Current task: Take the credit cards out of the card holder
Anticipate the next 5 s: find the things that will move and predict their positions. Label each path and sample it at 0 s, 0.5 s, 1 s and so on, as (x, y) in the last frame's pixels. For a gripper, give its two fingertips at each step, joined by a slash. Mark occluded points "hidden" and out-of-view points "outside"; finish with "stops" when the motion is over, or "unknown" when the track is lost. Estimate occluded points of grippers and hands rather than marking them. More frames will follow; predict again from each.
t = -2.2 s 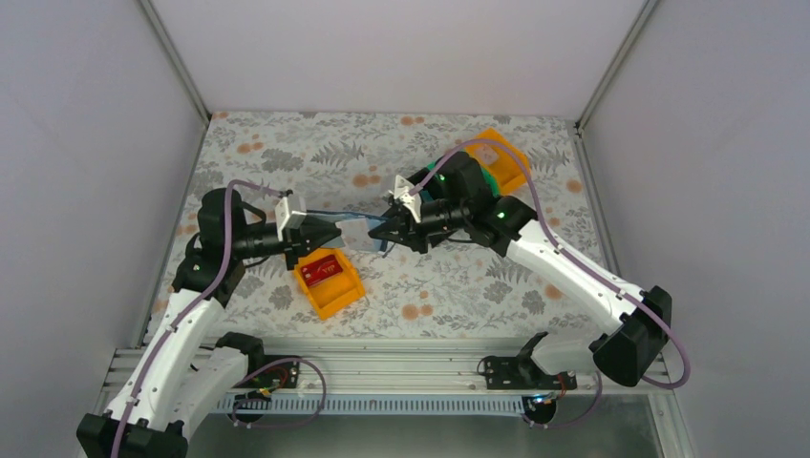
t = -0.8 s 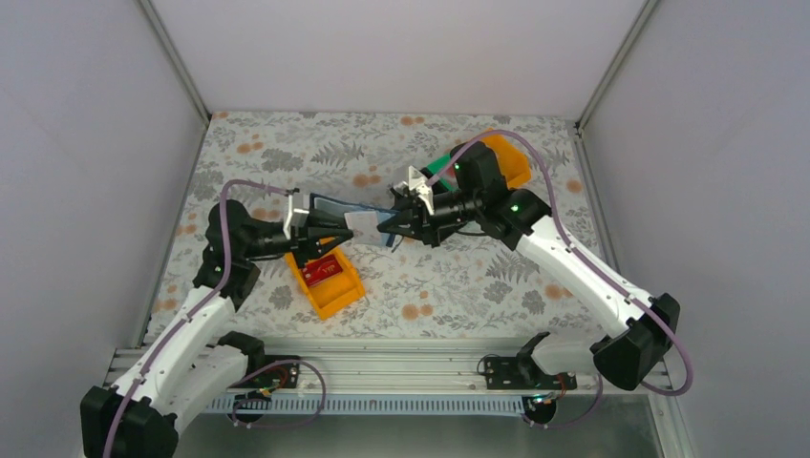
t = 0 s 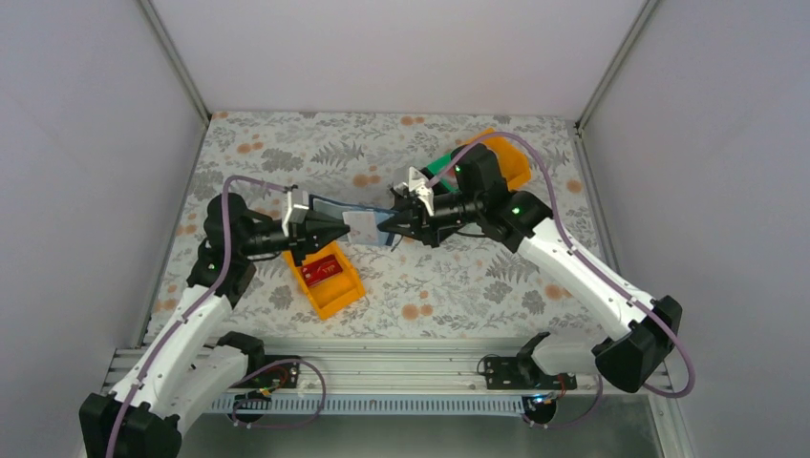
blue card holder: (353, 221) (361, 219) (372, 231) (384, 261) (394, 309) stops
pale pink card: (362, 228) (356, 224) (341, 212) (332, 206) (331, 208) (324, 201) (318, 197) (321, 200) (329, 213) (319, 252) (315, 238)
robot's left gripper: (348, 225)/(348, 225) (342, 220)/(342, 220) (326, 208)/(326, 208) (322, 216)/(322, 216) (322, 218)/(322, 218) (307, 201)/(307, 201) (306, 203)/(306, 203) (310, 206)/(310, 206) (316, 212)/(328, 250) (329, 243)/(332, 262) (330, 248)/(330, 250)
robot's right gripper: (379, 224)/(380, 221) (389, 221)/(389, 218) (396, 217)/(397, 214) (402, 266)/(404, 265) (408, 297)/(421, 294) (387, 216)/(397, 167) (329, 214)/(331, 182) (332, 202)/(332, 201) (339, 226)/(340, 225) (329, 255)/(329, 254) (333, 250)/(333, 248)

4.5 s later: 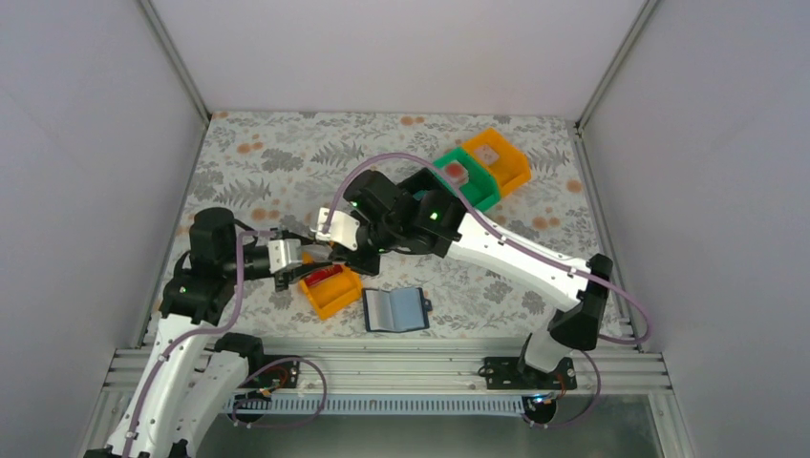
pale pink card: (319, 252) (315, 237) (311, 222) (313, 216) (325, 226) (336, 235) (329, 255) (328, 253) (323, 217) (312, 203) (346, 177)
robot's left gripper: (329, 245)/(331, 260) (330, 245)/(330, 247) (313, 208)/(313, 208) (309, 210)/(309, 210) (308, 207)/(309, 211) (311, 199)/(326, 237) (327, 232)/(333, 257) (329, 252)/(329, 252) (329, 223)/(329, 223) (312, 210)/(312, 210) (311, 210)/(311, 210)
robot's right gripper: (330, 255)/(330, 254) (334, 248)/(335, 243) (350, 239)/(358, 198) (326, 223)/(328, 191) (324, 211)/(324, 211) (352, 228)/(353, 227) (339, 257)/(339, 256) (343, 252)/(343, 251) (368, 233)/(382, 197) (334, 204)/(343, 176) (318, 195)/(319, 185)

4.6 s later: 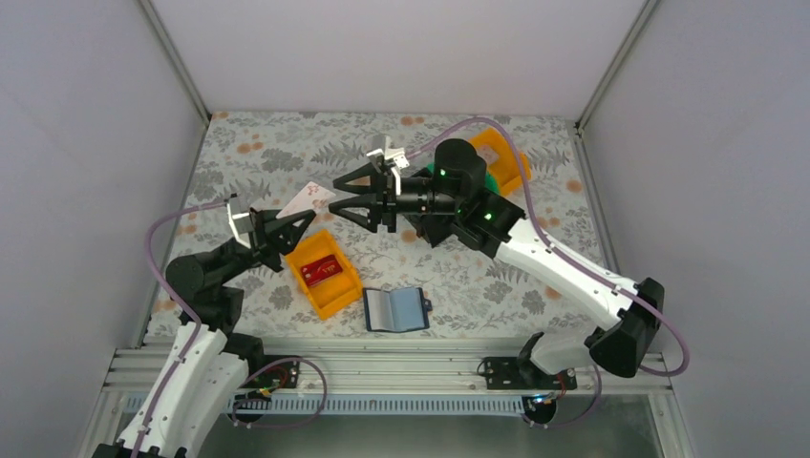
pale pink card: (309, 202) (361, 167) (413, 132) (467, 109) (504, 132) (495, 145) (501, 123) (492, 136) (489, 148) stops
robot's left gripper: (312, 210)/(312, 210) (312, 209)/(312, 209) (299, 186)/(316, 214) (245, 205)/(284, 205) (251, 189)/(289, 194) (277, 98)/(310, 112) (296, 92)/(326, 109) (301, 92)/(330, 109) (308, 90)/(338, 109) (312, 83)/(343, 104) (313, 85)/(343, 105)
robot's right gripper: (330, 204)/(334, 182) (316, 196)/(316, 194) (326, 183)/(327, 183) (487, 101)/(487, 101) (523, 129)/(524, 129) (506, 140)/(507, 140) (508, 120)/(508, 120) (504, 133)/(504, 133) (501, 142)/(501, 142) (491, 148)/(492, 148) (485, 144)/(498, 144)

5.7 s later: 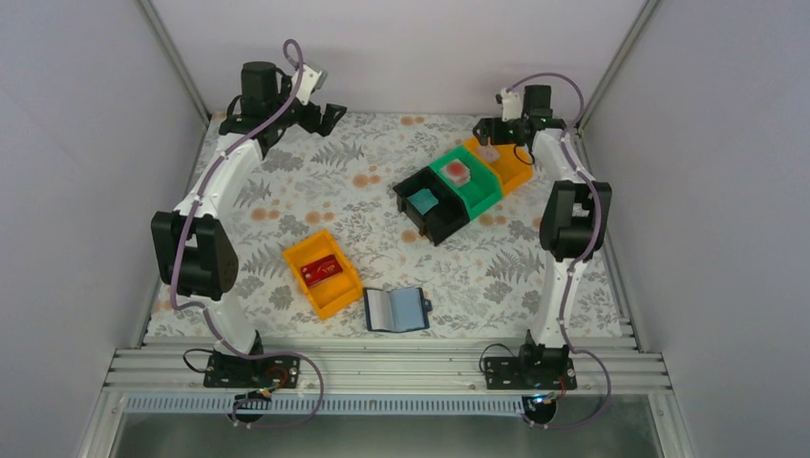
blue card holder: (396, 309) (396, 309) (396, 309) (396, 309) (396, 307) (395, 288) (377, 250) (365, 237) (359, 245) (356, 247) (358, 233)
robot's left gripper: (316, 86)/(346, 106) (316, 111)/(348, 135) (327, 240)/(350, 252) (342, 267)/(359, 274) (351, 261)/(366, 275) (352, 259)/(366, 273) (359, 248)/(372, 267) (363, 229)/(366, 246) (362, 244)/(362, 248) (361, 247)/(361, 252) (347, 206)/(363, 245)
robot's right gripper: (474, 129)/(501, 127) (444, 125)/(475, 125) (409, 264)/(439, 259) (405, 301)/(432, 294) (407, 306)/(425, 302) (414, 294)/(415, 294) (393, 232)/(393, 232) (375, 223)/(376, 223) (376, 240)/(382, 225) (367, 247)/(370, 233) (371, 221)/(373, 219)

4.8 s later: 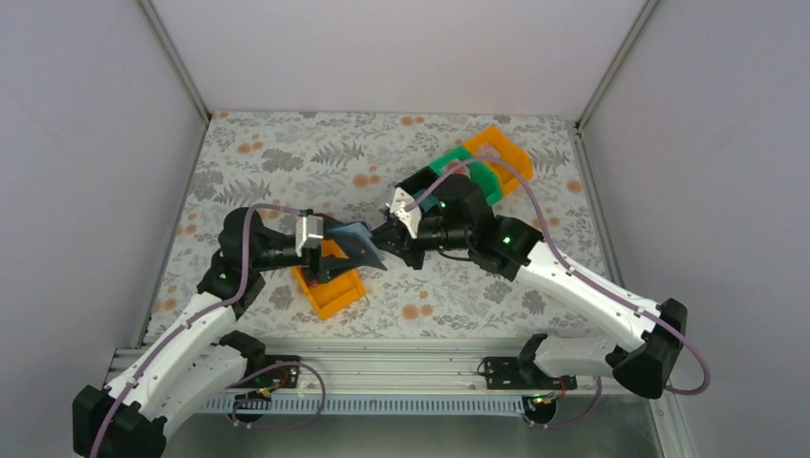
blue card holder: (356, 244) (363, 209) (357, 217) (350, 226) (346, 229) (341, 215) (344, 219) (348, 224) stops
robot's left gripper: (359, 230)/(362, 260) (331, 205)/(355, 222) (333, 208)/(354, 219) (322, 208)/(344, 212) (320, 211)/(338, 212) (335, 211)/(338, 213) (338, 217)/(339, 218) (341, 224)/(341, 225) stops
robot's right gripper: (368, 237)/(369, 234) (371, 202)/(374, 200) (366, 201)/(369, 200) (351, 214)/(353, 212) (361, 214)/(362, 212) (360, 199)/(361, 199) (371, 214)/(388, 197) (360, 223)/(379, 198) (372, 228)/(387, 199) (376, 222)/(385, 206) (357, 228)/(367, 212)

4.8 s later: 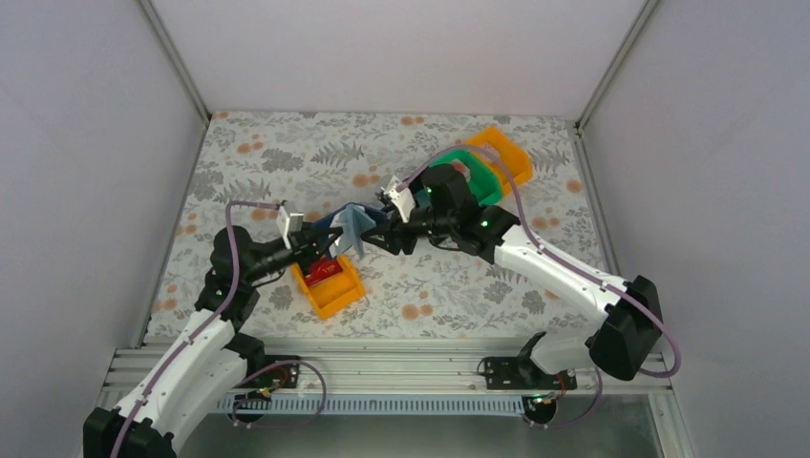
blue card holder: (351, 229) (348, 233) (351, 232) (353, 228) (356, 229) (352, 235) (341, 222) (330, 209) (334, 212) (350, 229) (358, 243)
robot's left gripper: (340, 227)/(341, 228) (340, 230)/(341, 230) (337, 225)/(348, 250) (341, 234)/(345, 244) (341, 237)/(345, 248) (342, 241)/(343, 243) (321, 215)/(323, 217) (317, 213)/(318, 214) (321, 216)/(322, 217) (340, 239)/(341, 241) (344, 257)/(345, 260)
robot's right gripper: (362, 234)/(371, 218) (343, 223)/(353, 209) (351, 217)/(352, 215) (354, 210)/(355, 209) (359, 213)/(360, 211) (358, 220)/(359, 218) (358, 224)/(386, 194) (325, 223)/(355, 194) (335, 201)/(363, 184) (363, 218)/(392, 186) (372, 243)/(391, 204)

